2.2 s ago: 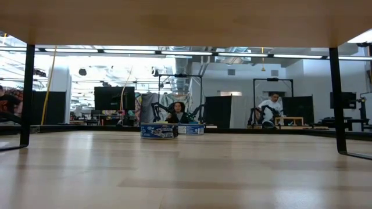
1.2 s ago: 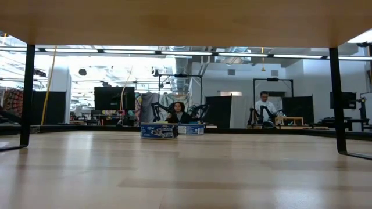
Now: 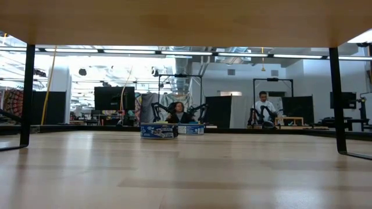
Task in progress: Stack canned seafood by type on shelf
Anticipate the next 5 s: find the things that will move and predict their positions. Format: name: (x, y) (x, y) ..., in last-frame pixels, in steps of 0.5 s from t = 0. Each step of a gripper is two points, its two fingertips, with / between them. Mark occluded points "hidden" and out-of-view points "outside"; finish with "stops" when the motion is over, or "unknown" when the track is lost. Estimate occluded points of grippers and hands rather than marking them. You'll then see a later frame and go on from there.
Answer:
left gripper: outside outside outside outside outside outside (125, 73)/(117, 73) (138, 90)/(131, 90) (143, 102)/(140, 99) (148, 111)/(149, 105) (149, 112)/(151, 106)
right gripper: outside outside outside outside outside outside (188, 99)/(197, 100) (188, 98)/(194, 101) (177, 101)/(186, 104) (175, 117)/(184, 117) (183, 128)/(191, 127)

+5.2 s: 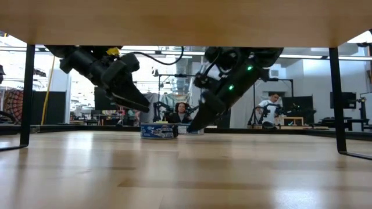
dark blue tuna can: (159, 131) (159, 131) (159, 131) (160, 131) (160, 131) (161, 131) (157, 130) (154, 126) (160, 105) (168, 83) (171, 68)
left gripper: (148, 111)/(149, 104) (133, 122)/(135, 120) (135, 128)/(137, 124) (138, 133)/(140, 129) (140, 136)/(142, 131) (141, 136)/(144, 131) (143, 134)/(143, 129) (147, 126)/(145, 123) (154, 102)/(151, 102) (161, 85)/(158, 83) (164, 72)/(161, 71)
right gripper: (188, 131)/(194, 129) (191, 127)/(198, 129) (186, 129)/(193, 132) (181, 131)/(188, 134) (177, 133)/(183, 135) (173, 135)/(180, 136) (167, 135)/(175, 134) (162, 131)/(171, 131) (167, 109)/(175, 112) (173, 78)/(181, 84) (182, 58)/(187, 63)

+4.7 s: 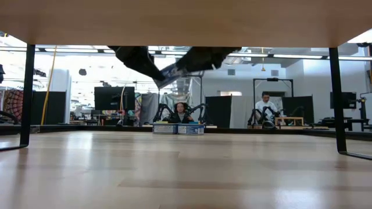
dark blue tuna can: (170, 75) (172, 63) (172, 54) hidden hidden hidden hidden hidden hidden hidden hidden
left gripper: (163, 79)/(160, 77) (165, 67)/(161, 66) (164, 57)/(162, 58) outside outside outside outside outside outside outside outside
right gripper: (176, 65)/(184, 71) (185, 53)/(189, 58) (189, 45)/(192, 49) outside outside outside outside outside outside outside outside

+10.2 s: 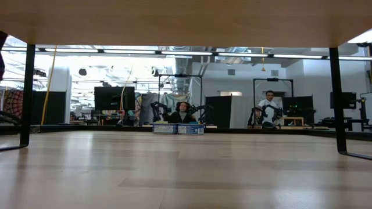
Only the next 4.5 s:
left gripper: outside outside outside outside outside (167, 90)/(164, 90) (163, 106)/(160, 104) (165, 114)/(153, 112) (163, 122)/(148, 118) (172, 122)/(147, 120)
right gripper: outside outside (233, 60)/(221, 50) (217, 75)/(212, 70) (201, 91)/(203, 90) (191, 101)/(197, 104) (191, 106)/(198, 109) (198, 111)/(204, 113) (207, 112)/(212, 113) (209, 102)/(214, 106)

